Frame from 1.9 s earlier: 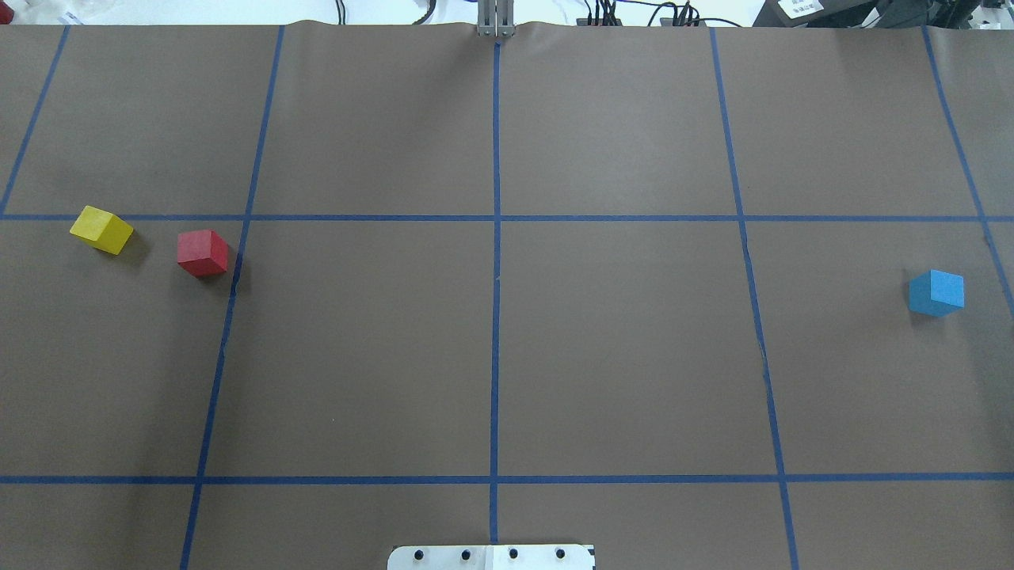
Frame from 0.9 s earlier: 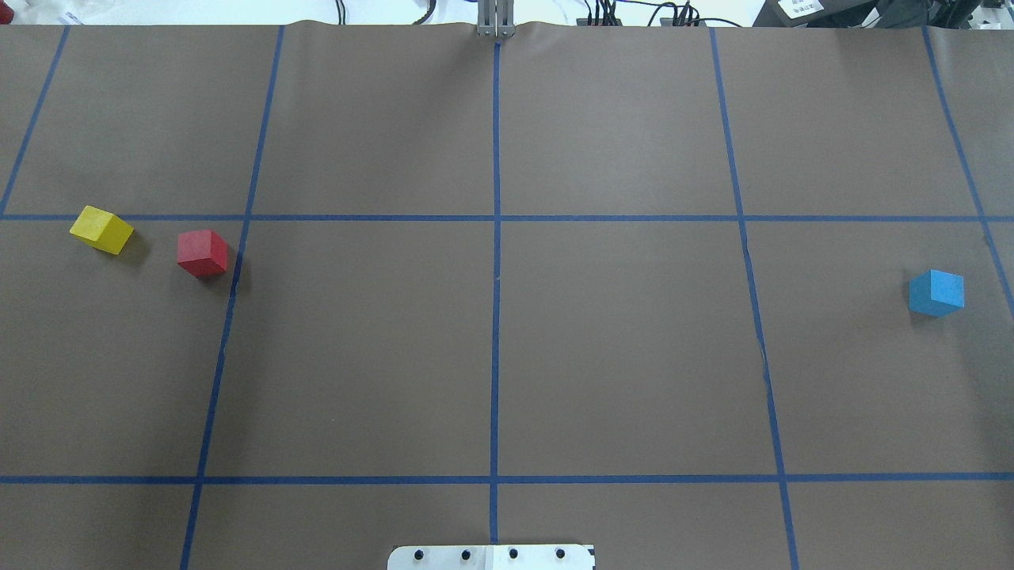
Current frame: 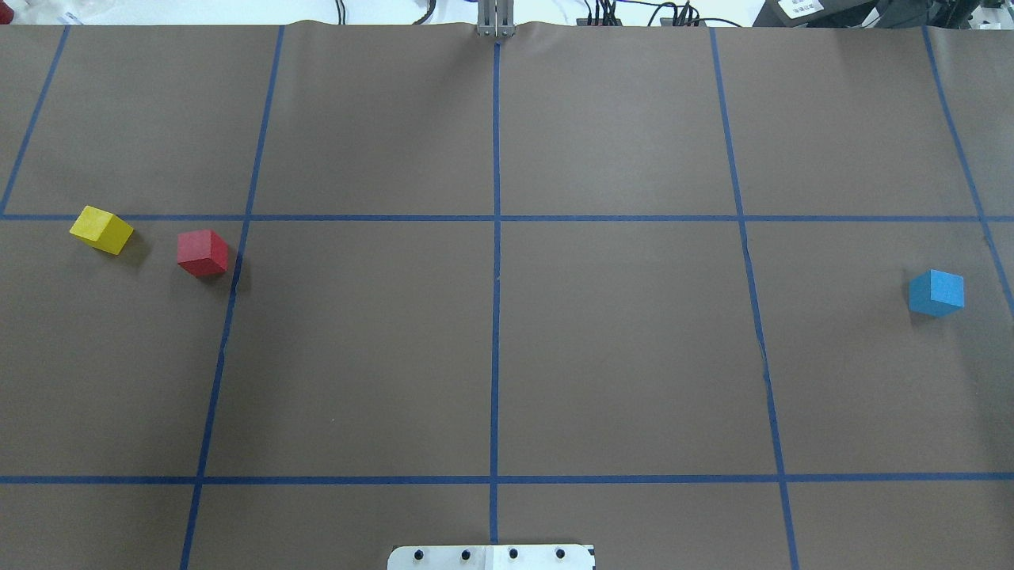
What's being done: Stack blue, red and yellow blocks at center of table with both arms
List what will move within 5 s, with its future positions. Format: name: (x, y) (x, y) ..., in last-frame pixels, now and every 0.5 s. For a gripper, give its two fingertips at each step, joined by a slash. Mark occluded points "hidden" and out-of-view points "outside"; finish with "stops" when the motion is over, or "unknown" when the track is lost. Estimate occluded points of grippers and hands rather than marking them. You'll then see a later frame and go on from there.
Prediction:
blue block: (936, 293) (936, 293) (936, 293) (936, 293) (936, 293) (933, 293) (847, 244) (689, 245) (566, 245) hidden hidden
robot's right gripper: outside outside (972, 260)/outside (931, 282)/(990, 292) (920, 289)/(979, 298) (913, 290)/(953, 295) (832, 237)/(861, 235) (652, 219)/(679, 214) (529, 256)/(560, 253) (478, 279)/(510, 277) (469, 279)/(508, 279)

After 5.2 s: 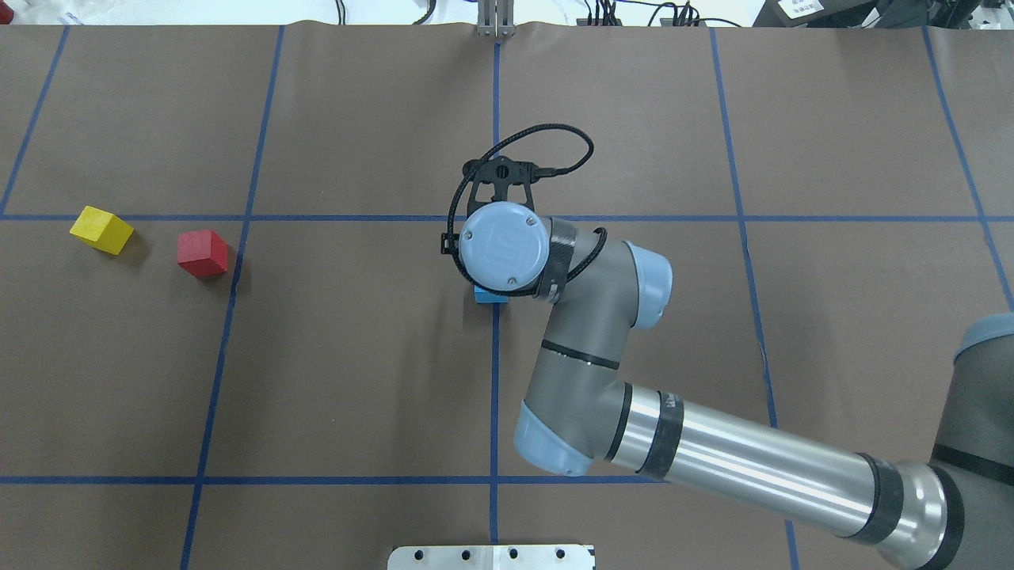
red block: (203, 253) (203, 253) (203, 253) (203, 253) (203, 253) (203, 253) (235, 243) (286, 226) (338, 218) (396, 235) (454, 252)
robot's left gripper: outside outside outside (60, 184)/(117, 184) (152, 223)/(208, 219) (172, 241)/(227, 239) (186, 250)/(226, 250) (216, 234)/(250, 237) (345, 206)/(383, 210) (450, 245)/(487, 246) (463, 254)/(498, 256)
robot's right gripper: (466, 250)/(523, 252) (581, 105)/(645, 106) (808, 41)/(870, 27) (1007, 98)/outside outside outside outside outside outside outside outside

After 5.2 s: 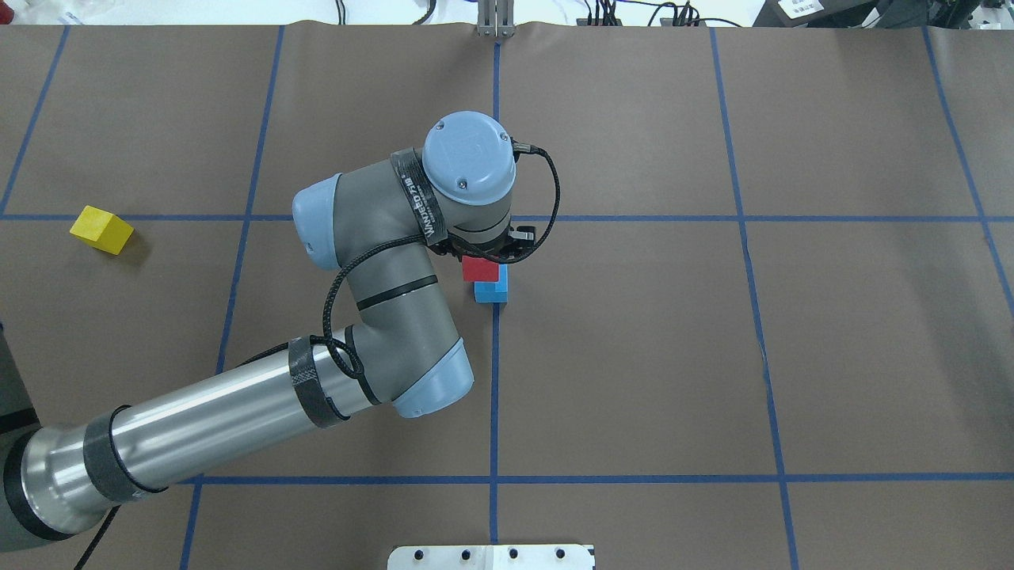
robot's left gripper: (465, 255)/(500, 257) (470, 263)/(505, 266) (470, 264)/(508, 266) (459, 253)/(521, 259) (338, 207)/(403, 222) (91, 183)/(152, 211) (6, 226)/(60, 251) (16, 239)/(67, 256) (63, 208)/(113, 223) (75, 201)/(122, 220) (72, 209)/(118, 228)

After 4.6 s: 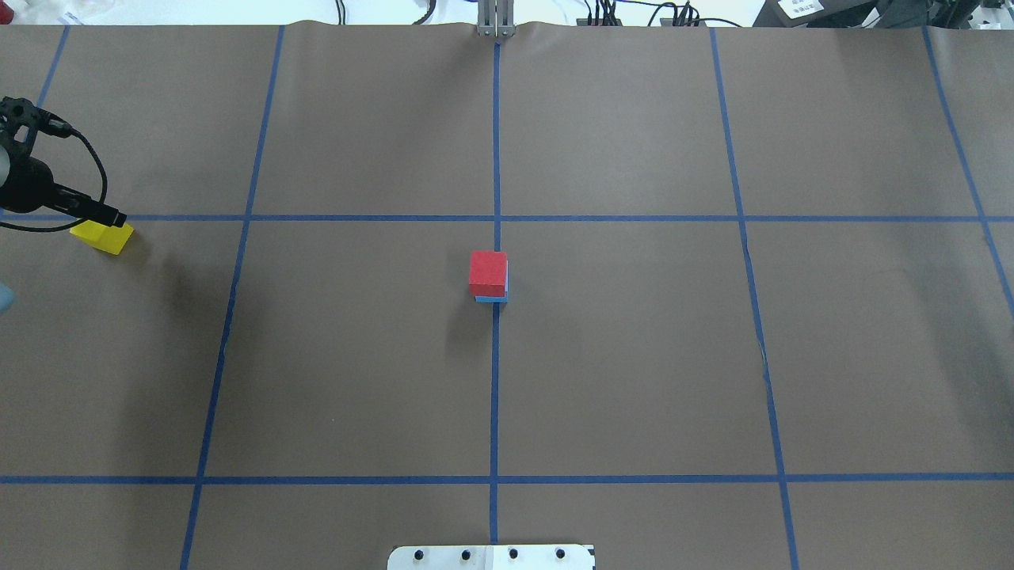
yellow block: (101, 230) (103, 230) (121, 228) (214, 201) (313, 191) (434, 233) (480, 253) (485, 261) stops
robot's left gripper: (75, 202)/(121, 221) (72, 210)/(119, 229) (103, 225)/(130, 237) (152, 180)/(182, 191) (324, 194)/(361, 199) (448, 240)/(485, 242) (467, 253)/(505, 255) (463, 254)/(510, 257) (413, 228)/(483, 236) (118, 141)/(190, 172) outside

